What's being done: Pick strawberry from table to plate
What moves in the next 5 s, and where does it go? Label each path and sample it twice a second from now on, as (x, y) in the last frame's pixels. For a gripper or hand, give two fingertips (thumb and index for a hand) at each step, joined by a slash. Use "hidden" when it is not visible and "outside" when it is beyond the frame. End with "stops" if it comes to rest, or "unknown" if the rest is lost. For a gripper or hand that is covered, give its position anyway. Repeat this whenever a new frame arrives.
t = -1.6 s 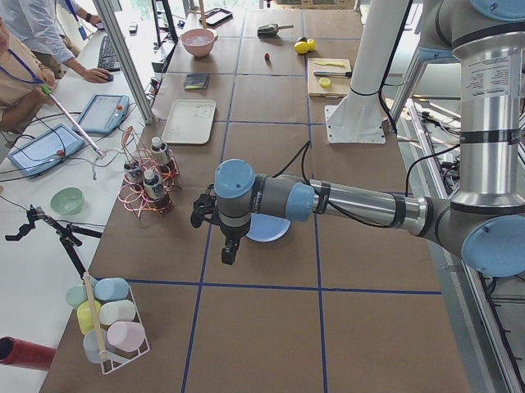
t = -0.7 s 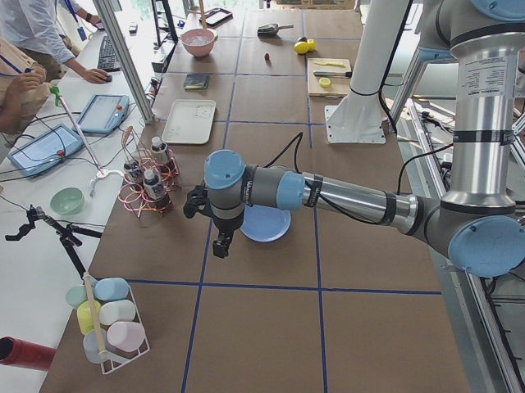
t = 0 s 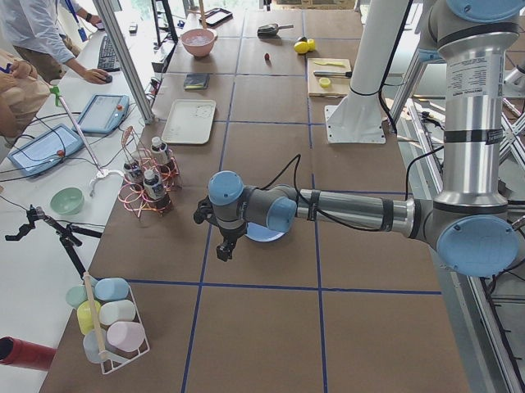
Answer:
blue plate: (266, 223) (266, 219) (266, 216) (267, 187) (268, 148) (269, 123) (270, 121) stops
hand of person in tan shirt on the left: (12, 75)/(17, 80) (12, 76)/(18, 81) (12, 76)/(18, 81) (12, 74)/(17, 79) (10, 71)/(16, 75) (12, 68)/(18, 72) (17, 66)/(23, 71) (23, 64)/(29, 70) (19, 65)/(26, 69) (14, 65)/(20, 68) (15, 66)/(21, 70)
hand of person in tan shirt on the right: (14, 67)/(10, 73) (14, 67)/(9, 73) (13, 67)/(8, 74) (14, 68)/(11, 76) (16, 69)/(15, 79) (15, 70)/(15, 80) (13, 70)/(11, 78) (10, 70)/(7, 76) (13, 69)/(12, 76) (17, 69)/(19, 78) (20, 70)/(24, 79)
robot's left gripper: (230, 257)/(244, 234) (245, 252)/(255, 230) (252, 250)/(261, 231) (257, 237)/(258, 234) (258, 185)/(258, 184) (276, 134)/(276, 133) (276, 131)/(276, 130) (274, 134)/(273, 133) (274, 137)/(274, 131) (275, 131)/(275, 117) (275, 130)/(274, 115)
robot's right gripper: (269, 18)/(266, 13) (268, 20)/(265, 15) (268, 21)/(265, 16) (268, 21)/(264, 16) (267, 21)/(264, 16) (269, 21)/(265, 16) (269, 21)/(266, 16) (269, 21)/(266, 16) (269, 23)/(266, 18) (267, 35)/(266, 29) (266, 54)/(266, 47)

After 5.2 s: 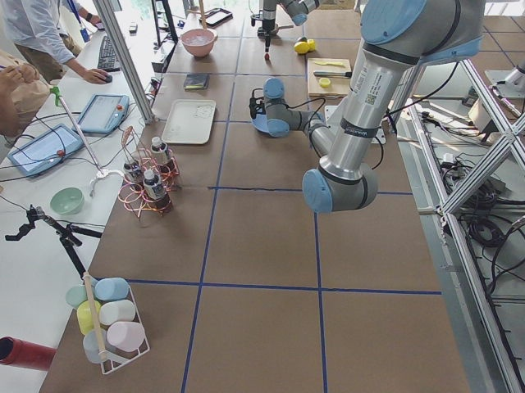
red strawberry: (267, 56) (267, 56) (267, 56) (265, 61) (264, 67) (262, 73) hidden hidden hidden hidden hidden
hand of person in blue shirt on the right: (103, 72)/(111, 76) (103, 72)/(111, 76) (103, 72)/(111, 76) (103, 72)/(111, 76) (103, 72)/(111, 76) (103, 72)/(111, 76) (103, 72)/(111, 76) (103, 72)/(111, 76) (103, 72)/(111, 76) (103, 72)/(111, 76) (88, 54)/(94, 59)
hand of person in tan shirt on the left: (16, 66)/(22, 71) (15, 67)/(22, 72) (15, 68)/(21, 72) (13, 67)/(20, 71) (12, 66)/(18, 69) (10, 65)/(16, 67) (8, 64)/(15, 67) (6, 64)/(12, 66) stops
hand of person in tan shirt on the right: (21, 70)/(26, 80) (22, 68)/(30, 79) (23, 66)/(34, 77) (22, 64)/(33, 70) (20, 61)/(30, 60) (18, 59)/(28, 51) (18, 60)/(27, 51) (17, 60)/(23, 52) (15, 60)/(16, 54) (13, 60)/(9, 55) (15, 61)/(14, 53)
robot's left gripper: (274, 130)/(274, 114) (275, 131)/(274, 115) (275, 131)/(274, 115) (275, 131)/(274, 115) (275, 127)/(275, 111) (272, 121)/(272, 104) (253, 122)/(252, 103) (247, 123)/(246, 103) (247, 123)/(246, 103) (247, 124)/(246, 103) (247, 129)/(246, 108)
robot's right gripper: (266, 58)/(266, 51) (267, 63)/(267, 57) (266, 66)/(266, 59) (266, 65)/(266, 62) (265, 65)/(265, 62) (263, 82)/(264, 81) (269, 108)/(271, 106) (270, 121)/(272, 119) (267, 123)/(269, 121) (266, 124)/(270, 120) (267, 109)/(273, 104)

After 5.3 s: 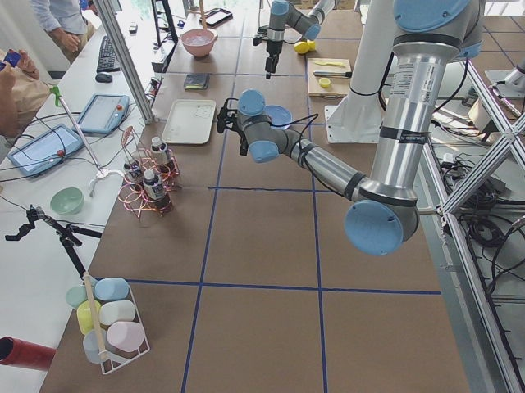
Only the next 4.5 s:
hand of person in tan shirt on the left: (5, 65)/(11, 66) (3, 64)/(10, 65) (2, 63)/(7, 65) outside outside outside (2, 70)/(8, 72) (9, 71)/(15, 74) (18, 72)/(25, 76) (27, 74)/(35, 79)
hand of person in tan shirt on the right: (17, 62)/(21, 52) (16, 63)/(12, 55) (16, 65)/(15, 58) (17, 69)/(18, 69) (18, 72)/(22, 79) (20, 78)/(25, 87) (22, 82)/(29, 91) (27, 82)/(34, 91) (34, 82)/(41, 90) (41, 83)/(48, 89)
robot's left gripper: (243, 151)/(247, 131) (231, 200)/(243, 181) (219, 244)/(235, 225) (228, 266)/(242, 241) (229, 259)/(242, 233) (233, 260)/(245, 234) (232, 270)/(244, 244) (230, 268)/(243, 243) stops
robot's right gripper: (268, 84)/(272, 79) (267, 52)/(267, 46) (266, 29)/(265, 23) (270, 18)/(268, 13) (266, 12)/(264, 7) stops

